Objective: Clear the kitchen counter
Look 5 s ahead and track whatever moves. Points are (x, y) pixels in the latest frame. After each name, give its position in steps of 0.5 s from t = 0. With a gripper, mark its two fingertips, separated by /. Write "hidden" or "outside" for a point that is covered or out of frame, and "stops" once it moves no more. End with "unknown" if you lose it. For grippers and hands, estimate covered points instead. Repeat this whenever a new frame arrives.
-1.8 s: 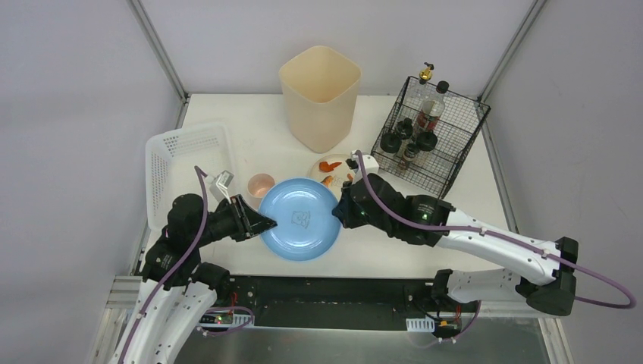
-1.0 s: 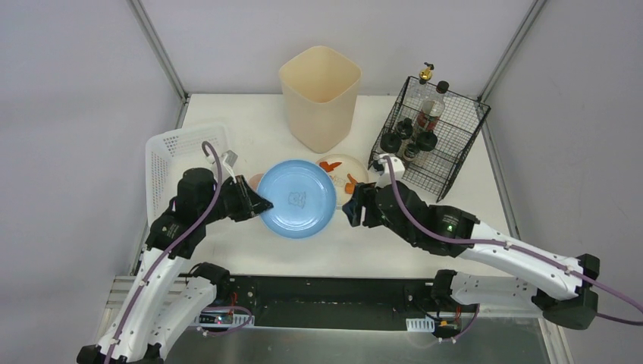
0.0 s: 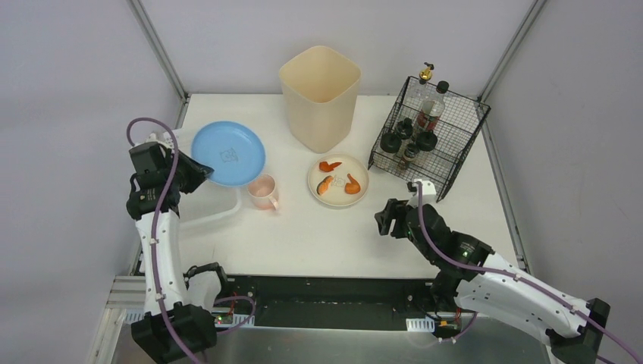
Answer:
blue plate: (228, 154) (193, 156) (183, 165) (191, 163) (198, 160) (202, 159) (207, 157) stops
white plastic basket: (192, 176) (192, 176) (192, 176) (192, 173) (194, 169) (197, 165) (199, 162) stops
robot's left gripper: (209, 169)/(210, 168) (180, 174)/(181, 172) (172, 183)/(173, 182) (178, 183)/(179, 182) (197, 170)/(197, 168) (200, 182)/(206, 167) (194, 173)/(204, 156) (211, 176)/(223, 160) (220, 184)/(236, 168) (224, 200)/(243, 188) (226, 205)/(246, 194)
robot's right gripper: (377, 215)/(396, 213) (372, 220)/(391, 217) (370, 221)/(389, 219) (370, 223)/(389, 220) (370, 223)/(389, 221) (369, 224)/(388, 221) (368, 226)/(388, 223) (364, 219)/(386, 221) (357, 203)/(376, 213) (349, 200)/(360, 209) (346, 199)/(352, 205)

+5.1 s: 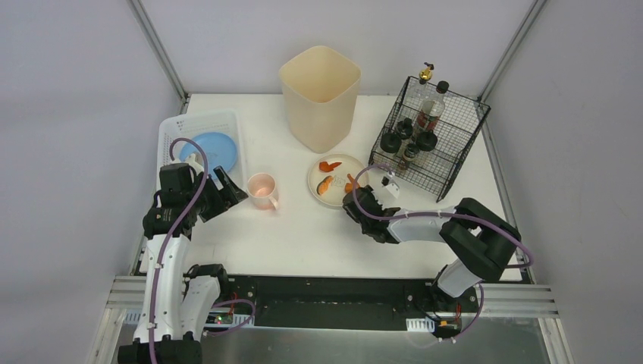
cream plate: (338, 180) (328, 186) (319, 192) (316, 163) (315, 112) (322, 80) (327, 61) (330, 54) (311, 63) (301, 66) (297, 52)
red shrimp piece: (330, 166) (308, 191) (300, 206) (296, 179) (293, 129) (299, 94) (305, 73) (309, 67) (297, 83) (295, 91) hidden
salmon slice: (325, 185) (320, 201) (315, 211) (315, 183) (313, 133) (316, 101) (320, 82) (323, 75) (312, 85) (306, 93) hidden
orange chicken wing: (352, 185) (339, 198) (334, 202) (333, 171) (331, 124) (334, 95) (338, 77) (341, 70) (325, 79) (315, 92) hidden
robot's right gripper: (347, 200)/(351, 204) (351, 203)/(351, 203) (348, 205)/(348, 205) (351, 174)/(351, 174) (349, 124)/(349, 124) (351, 94)/(351, 94) (358, 78)/(358, 78) (360, 71)/(360, 71) (343, 72)/(343, 72) (335, 67)/(335, 67) (325, 54)/(325, 54)

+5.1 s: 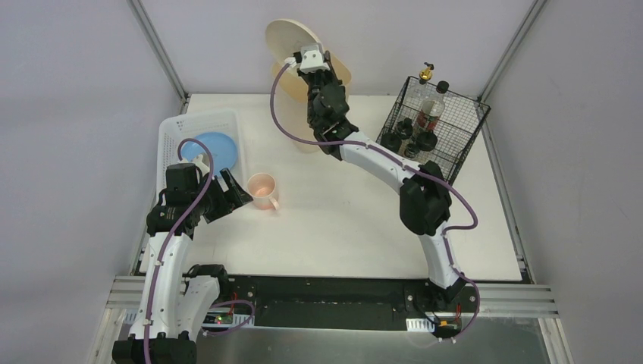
cream plate: (295, 47) (322, 58) (343, 95) (344, 158) (324, 199) (314, 213) (313, 214) (307, 209) (279, 172) (237, 149) (208, 145)
robot's left gripper: (231, 207)/(251, 197) (234, 207)/(253, 197) (247, 206)/(266, 199) (257, 210)/(273, 205) (268, 216)/(284, 211) (275, 218)/(292, 215) (283, 217)/(286, 216) (281, 212)/(284, 211) (260, 181)/(263, 180) (216, 161)/(218, 159) (197, 162)/(198, 159)
robot's right gripper: (327, 51)/(327, 51) (346, 55)/(346, 55) (388, 95)/(388, 95) (383, 169)/(383, 169) (359, 204)/(359, 204) (343, 213)/(343, 213) (343, 214)/(343, 214) (343, 210)/(351, 210) (348, 212)/(360, 212) (352, 222)/(364, 222) (359, 223)/(371, 223)

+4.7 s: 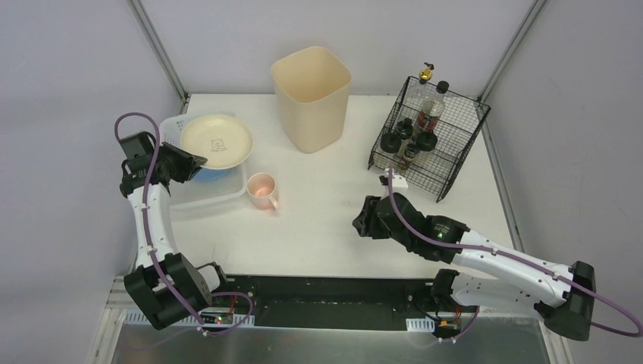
cream plate: (216, 142) (201, 147) (202, 151) (205, 151) stops
robot's left gripper: (203, 160)/(204, 157) (192, 166)/(193, 163) (192, 174)/(193, 171) (193, 171)/(196, 158) (191, 161)/(196, 147) (190, 162)/(198, 148) (199, 163)/(209, 148) (234, 163)/(248, 152) (242, 193)/(256, 183) (246, 212)/(258, 198) (246, 210)/(258, 195)
robot's right gripper: (354, 222)/(367, 222) (360, 228)/(372, 227) (360, 236)/(371, 235) (359, 239)/(370, 239) (358, 239)/(370, 240) (358, 241)/(371, 241) stops

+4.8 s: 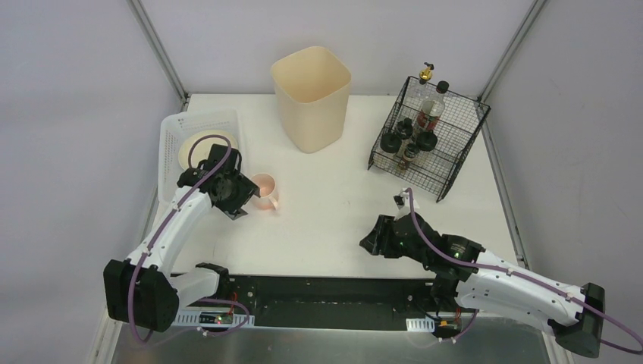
pink mug: (263, 191) (263, 191) (264, 191) (266, 191) (274, 188) (283, 185) (266, 173) (228, 155) (211, 174) (206, 183) (202, 193)
robot's left gripper: (246, 210)/(258, 196) (247, 202)/(258, 189) (254, 200)/(261, 192) (257, 199)/(260, 196) (261, 197)/(262, 196) (274, 197)/(275, 197) (260, 165)/(261, 164) (217, 161)/(217, 161) (200, 183)/(200, 183) (197, 193)/(197, 192) (194, 204)/(194, 203)

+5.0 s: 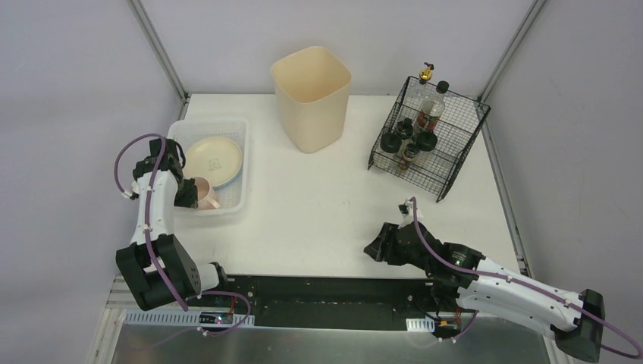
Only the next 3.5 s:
robot's left gripper: (194, 204)/(194, 203) (196, 206)/(196, 205) (198, 211)/(200, 203) (193, 213)/(202, 185) (192, 204)/(203, 175) (202, 194)/(219, 167) (242, 181)/(264, 163) (284, 203)/(308, 198)
robot's right gripper: (366, 250)/(378, 251) (365, 250)/(378, 252) (363, 251)/(379, 252) (362, 251)/(379, 253) (362, 249)/(379, 251) (363, 241)/(384, 242) (365, 229)/(392, 231) (371, 219)/(400, 222)

